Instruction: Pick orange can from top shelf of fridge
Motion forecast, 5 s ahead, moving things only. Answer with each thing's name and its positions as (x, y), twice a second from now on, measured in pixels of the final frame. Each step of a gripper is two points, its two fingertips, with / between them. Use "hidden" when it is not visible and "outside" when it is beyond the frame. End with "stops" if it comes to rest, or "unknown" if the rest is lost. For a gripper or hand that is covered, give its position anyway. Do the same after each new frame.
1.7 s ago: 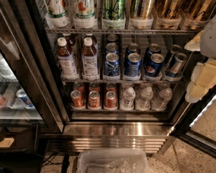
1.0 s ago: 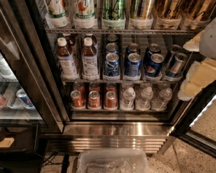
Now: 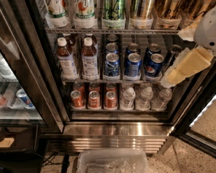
robot gripper: (163, 84)/(179, 33) (150, 87)/(172, 41) (135, 79)/(165, 39) (126, 67)/(163, 32) (128, 56)/(170, 25) (123, 51)/(168, 20) (119, 47)/(166, 16) (115, 38)/(167, 7) (115, 34)/(171, 5) (116, 30)/(172, 4) (118, 27)/(170, 5)

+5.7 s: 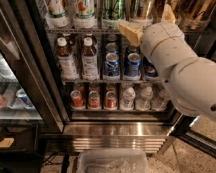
robot gripper: (120, 24)/(167, 5) (121, 18)/(161, 2) (123, 15)/(159, 1) (125, 12)/(158, 0) (126, 9)/(158, 0) (126, 7)/(158, 0) (126, 5)/(158, 0) (127, 5)/(157, 0) (130, 6)/(157, 0) stops

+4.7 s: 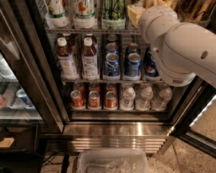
orange LaCroix can: (142, 9) (142, 9) (142, 7) hidden hidden (153, 2) (158, 7) (161, 16) (159, 25) (151, 54) (142, 74)
robot gripper: (129, 6)/(155, 0) (129, 6)/(155, 0) (128, 5)/(154, 0) (132, 1)/(159, 0) (136, 0)/(162, 0) (140, 1)/(165, 0) (143, 3)/(168, 0) (147, 14)/(171, 3) (143, 29)/(169, 13) (138, 59)/(162, 41) (129, 80)/(153, 61)

